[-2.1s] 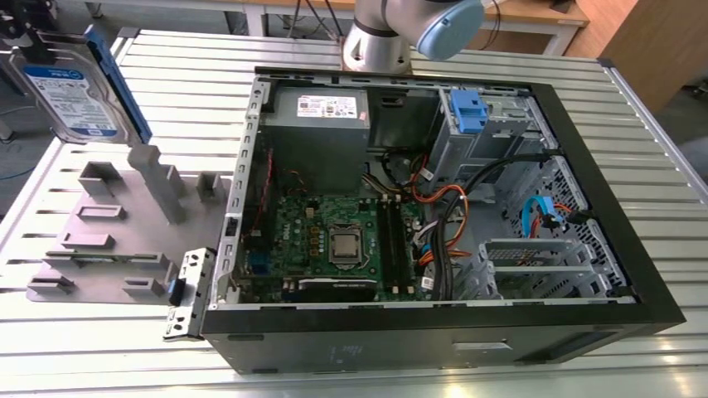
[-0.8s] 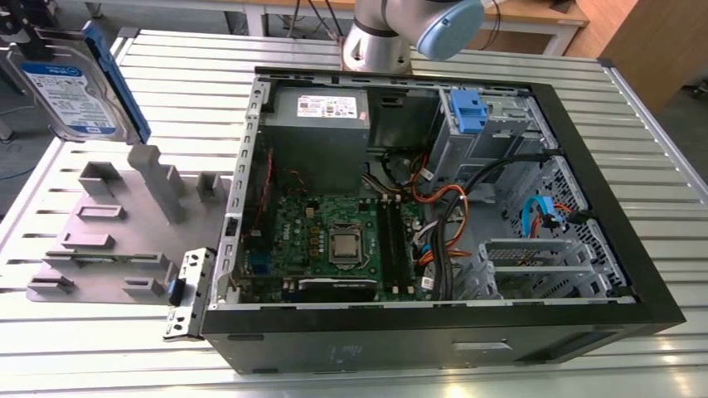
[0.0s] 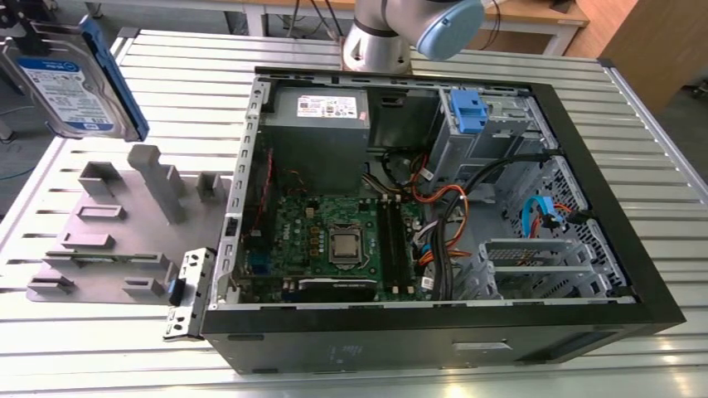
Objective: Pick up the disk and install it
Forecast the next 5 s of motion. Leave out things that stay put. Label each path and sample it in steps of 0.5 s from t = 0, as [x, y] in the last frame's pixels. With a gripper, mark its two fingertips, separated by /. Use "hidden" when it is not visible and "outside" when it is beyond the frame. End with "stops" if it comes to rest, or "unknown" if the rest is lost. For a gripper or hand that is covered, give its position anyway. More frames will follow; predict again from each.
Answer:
hard disk in blue caddy: [76, 85] [72, 77] [68, 70] [64, 62] [60, 54] [55, 46] [52, 42] [51, 40] [56, 40] [61, 40] [63, 39]
robot gripper: [34, 52]/[41, 41] [28, 41]/[35, 31] [22, 31]/[29, 21] [16, 20]/[24, 11] [10, 10]/[18, 1] outside outside outside outside outside outside

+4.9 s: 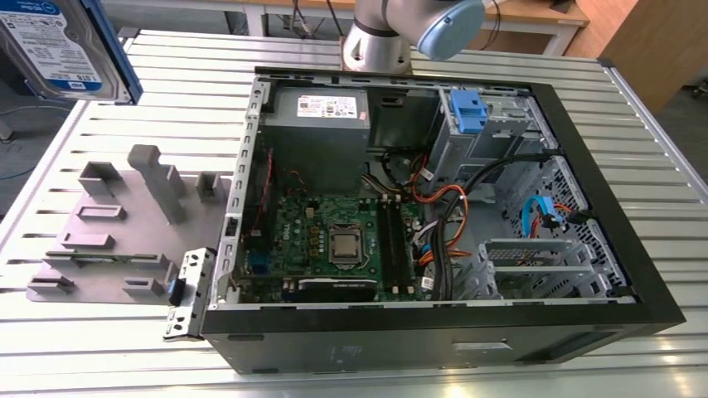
hard disk in blue caddy: [64, 40] [60, 33] [58, 30] [56, 28] [58, 28] [61, 28] [67, 28] [77, 28] [83, 29] stops

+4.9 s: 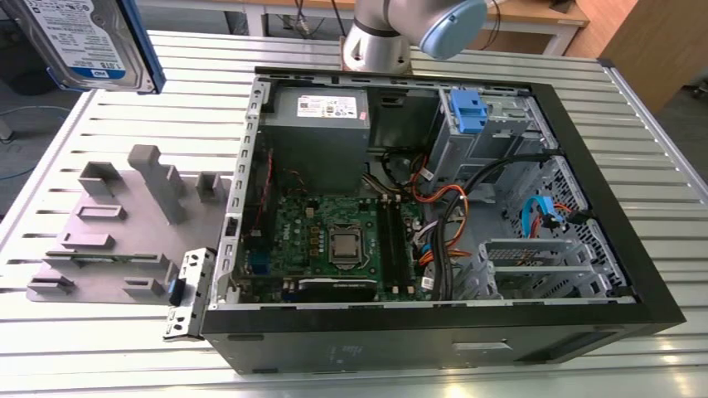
hard disk in blue caddy: [87, 29] [89, 29] [93, 29] [98, 30] [105, 30] [112, 30] [120, 30] [127, 31] [135, 31] [144, 31] [157, 31]

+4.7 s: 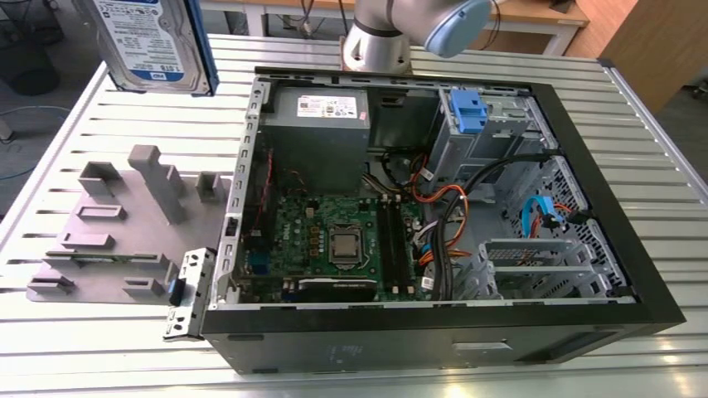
hard disk in blue caddy: [148, 31] [162, 32] [177, 32] [195, 33] [213, 34] [230, 35] [248, 35] [265, 36] [282, 38] [299, 38] [317, 39]

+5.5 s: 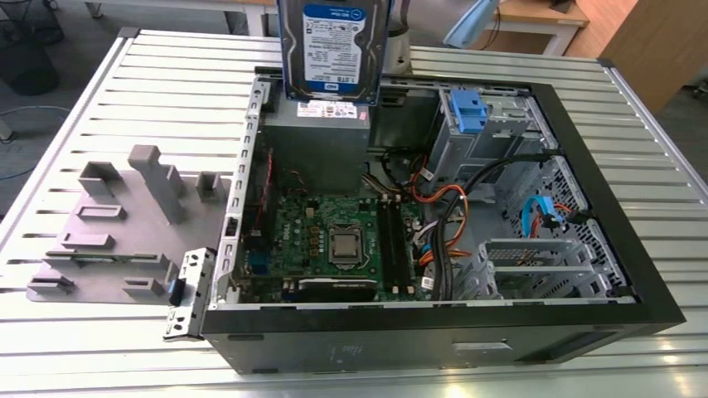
hard disk in blue caddy: [334, 41] [349, 42] [364, 42] [379, 43] [392, 45] [394, 45] [396, 45] [397, 47] [398, 50] [398, 53] [399, 58]
robot gripper: outside outside outside [386, 5]/[385, 0] [400, 6]/[399, 0] [403, 6]/[402, 0] [405, 7]/[404, 0] [406, 8]/[404, 1] [406, 11]/[404, 2] [407, 14]/[405, 4] [408, 20]/[406, 9]

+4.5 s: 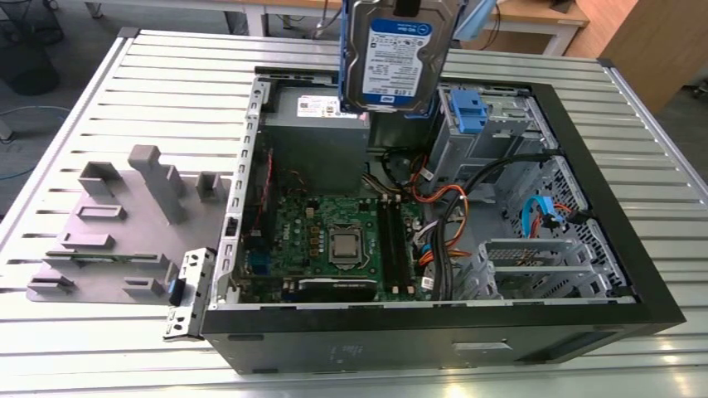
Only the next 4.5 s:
hard disk in blue caddy: [398, 53] [399, 58] [400, 64] [401, 69] [402, 74] [404, 83] [407, 92] [409, 101] [412, 111] [415, 121]
robot gripper: [407, 14]/[405, 4] [408, 20]/[406, 9] [410, 25]/[408, 14] [411, 31]/[409, 19] [412, 36]/[410, 24] [415, 46]/[412, 33] [417, 56]/[415, 43] [420, 66]/[418, 52] [423, 78]/[421, 63] [426, 90]/[424, 73]

